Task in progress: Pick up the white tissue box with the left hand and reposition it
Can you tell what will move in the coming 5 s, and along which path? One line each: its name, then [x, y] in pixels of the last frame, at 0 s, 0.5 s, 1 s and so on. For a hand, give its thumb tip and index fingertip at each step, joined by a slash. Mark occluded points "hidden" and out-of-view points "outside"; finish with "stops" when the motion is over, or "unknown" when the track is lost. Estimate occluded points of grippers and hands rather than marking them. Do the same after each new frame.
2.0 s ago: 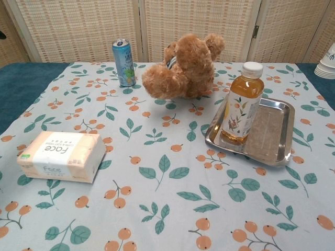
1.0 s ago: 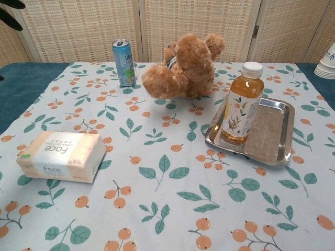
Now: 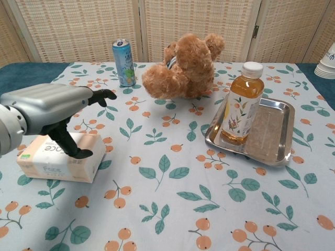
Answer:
white and peach tissue pack: [62, 156] [62, 156] [62, 156] [62, 156] [63, 155] [73, 139] [95, 99] [99, 91] [103, 112] [107, 124] [105, 127]
five-fingered robot hand: [92, 153]/[115, 97] [82, 160]/[107, 107] [75, 167]/[101, 116] [74, 173]/[100, 123] [74, 175]/[98, 127] [85, 155]/[100, 114] [104, 103]/[100, 63] [102, 85]/[88, 55] [106, 111]/[93, 79] [109, 126]/[99, 93] [108, 132]/[90, 89]

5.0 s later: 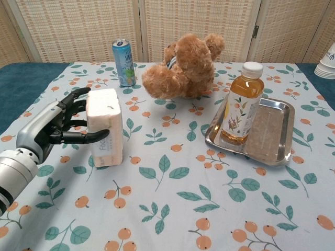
five-fingered robot hand: [108, 132]/[90, 89] [107, 127]/[88, 83] [100, 116]/[81, 69] [98, 92]/[83, 38] [91, 91]/[98, 32] [88, 110]/[113, 57] [96, 121]/[112, 67] [104, 124]/[115, 71] [96, 128]/[108, 77] [91, 131]/[102, 88] [94, 124]/[104, 83]

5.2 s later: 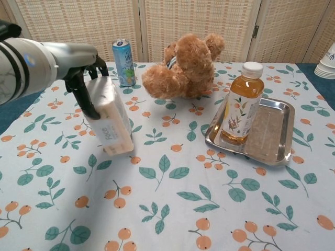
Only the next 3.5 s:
white and peach tissue pack: [107, 115] [126, 59] [103, 63] [101, 102] [106, 124] [105, 130] [102, 136] [100, 140]
five-fingered robot hand: [98, 118]/[106, 77] [111, 63]/[98, 25] [85, 77]/[70, 44] [84, 116]/[71, 85] [89, 139]/[79, 105] [88, 145]/[78, 112] [87, 147]/[73, 107] [83, 136]/[67, 89]

